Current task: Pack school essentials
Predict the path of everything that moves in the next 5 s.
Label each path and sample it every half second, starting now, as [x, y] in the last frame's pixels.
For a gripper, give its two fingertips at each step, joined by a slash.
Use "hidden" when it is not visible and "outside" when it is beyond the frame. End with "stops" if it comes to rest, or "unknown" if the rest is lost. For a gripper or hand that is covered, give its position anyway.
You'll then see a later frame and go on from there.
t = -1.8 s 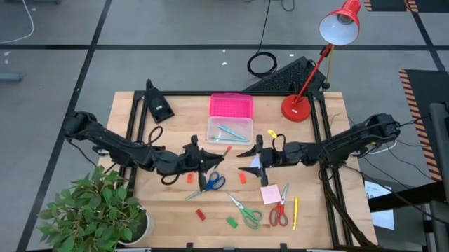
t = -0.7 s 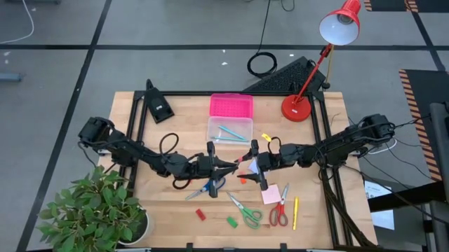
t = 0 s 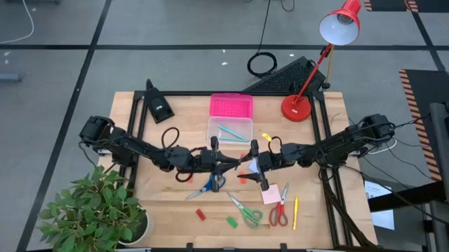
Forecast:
dark pencil with red eraser cap: [239, 162] [239, 162] [239, 161] [239, 160] [237, 155] [238, 132] [234, 124] [232, 126] stops
robot's left gripper: [241, 163]/[241, 164] [241, 162]/[241, 164] [241, 160]/[241, 161] [240, 160]/[240, 161] [229, 154]/[232, 164] [217, 166]/[219, 176] stops
robot's right gripper: [237, 175]/[234, 163] [237, 171]/[235, 165] [236, 170]/[235, 165] [233, 167]/[233, 165] [234, 159]/[233, 158] [237, 132]/[237, 131] [234, 127]/[235, 126] [237, 131]/[237, 130] [238, 132]/[239, 131] stops

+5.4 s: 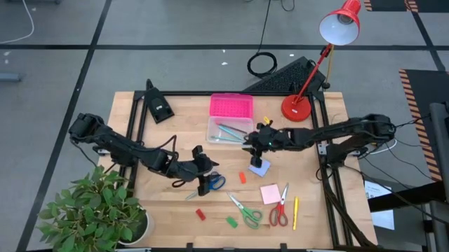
yellow marker: [295, 213] [295, 213] [295, 213] hidden [295, 213] [295, 213] [295, 213] hidden hidden hidden [296, 203]
robot's left gripper: [219, 165]/[221, 175] [221, 160]/[223, 170] [219, 171]/[221, 181] [218, 177]/[219, 188] stops
robot's right gripper: [242, 149]/[243, 144] [256, 166]/[256, 161] [268, 186]/[270, 182] [286, 215]/[289, 211] [296, 225]/[299, 222] [289, 230]/[291, 226] [293, 223]/[297, 218] [292, 221]/[302, 212] [289, 222]/[301, 215] [292, 225]/[302, 217] [294, 216]/[305, 209]

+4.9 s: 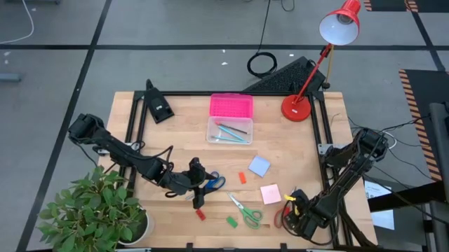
yellow marker: [296, 203] [296, 203] [296, 202] [296, 200] [296, 196] [294, 184] [284, 171] [269, 156] [257, 135] [246, 118] [241, 120]
robot's left gripper: [217, 179]/[218, 190] [217, 180]/[218, 190] [217, 179]/[218, 190] [219, 171]/[220, 182] [220, 164]/[222, 175] [220, 160]/[223, 170] stops
robot's right gripper: [295, 216]/[306, 210] [296, 215]/[305, 209] [299, 211]/[306, 205] [303, 206]/[304, 205] [303, 201]/[304, 201] [294, 184]/[295, 183] [285, 170]/[286, 169] [264, 156]/[264, 155] [250, 136]/[251, 135] [244, 115]/[245, 114] [237, 118]/[238, 117]

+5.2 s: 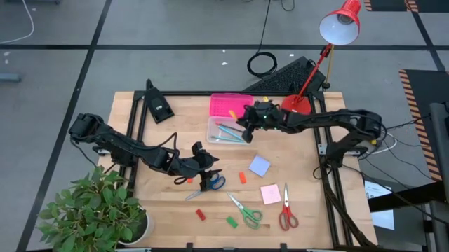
yellow marker: [239, 122] [238, 127] [238, 127] [236, 130] stops
robot's left gripper: [219, 160]/[222, 170] [219, 160]/[222, 170] [219, 160]/[222, 170] [219, 160]/[222, 170] [218, 165]/[221, 175] [222, 177]/[224, 187] [224, 180]/[226, 190] [220, 183]/[221, 192] [220, 184]/[221, 191] [220, 187]/[220, 187] [221, 189]/[221, 190]
robot's right gripper: [236, 121]/[236, 120] [236, 127]/[236, 126] [236, 129]/[237, 127] [235, 132]/[237, 128] [248, 156]/[249, 150] [257, 181]/[257, 175] [265, 188]/[265, 182] [266, 185]/[266, 179] [265, 184]/[265, 178] [265, 183]/[265, 176] [263, 179]/[262, 173]

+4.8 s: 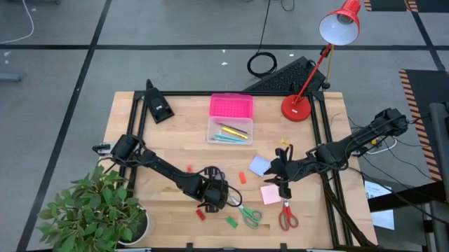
blue-handled scissors: [208, 185] [209, 184] [214, 188] [215, 191] [216, 193] [217, 194] [219, 196] [219, 194] [219, 186] [221, 170] [223, 152]
robot's left gripper: [219, 188]/[219, 189] [220, 189]/[220, 190] [225, 194]/[225, 195] [225, 199]/[225, 200] [225, 202]/[224, 203] [228, 203]/[228, 205] [230, 204]/[229, 205] [231, 201]/[231, 205] [230, 190]/[230, 202] [213, 175]/[215, 186] [211, 161]/[214, 172]
robot's right gripper: [264, 181]/[264, 174] [258, 181]/[257, 175] [247, 184]/[247, 177] [236, 196]/[233, 186] [234, 193]/[230, 185] [233, 196]/[230, 190] [233, 197]/[231, 195] [232, 196]/[232, 195] [232, 193]/[231, 192] [231, 171]/[230, 170] [230, 146]/[230, 145]

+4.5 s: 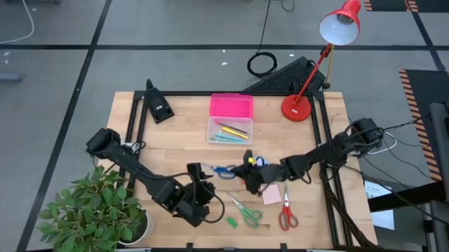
blue-handled scissors: [221, 170] [223, 152] [226, 134] [232, 125] [236, 128] [232, 131] [231, 133] [233, 136] stops
robot's left gripper: [213, 175]/[215, 186] [211, 161]/[214, 172] [211, 160]/[214, 171] [211, 161]/[214, 172] [213, 159]/[216, 170] [216, 155]/[219, 166] [219, 158]/[221, 169] [218, 158]/[221, 169] [218, 158]/[221, 169] [225, 166]/[227, 177] [226, 184]/[227, 196]
robot's right gripper: [231, 171]/[230, 170] [230, 146]/[230, 145] [230, 135]/[230, 133] [241, 127]/[241, 125] [247, 129]/[247, 128] [241, 132]/[242, 130] [239, 132]/[239, 130] [239, 130]/[240, 127] [243, 130]/[244, 125] [251, 146]/[252, 141] [255, 173]/[255, 168]

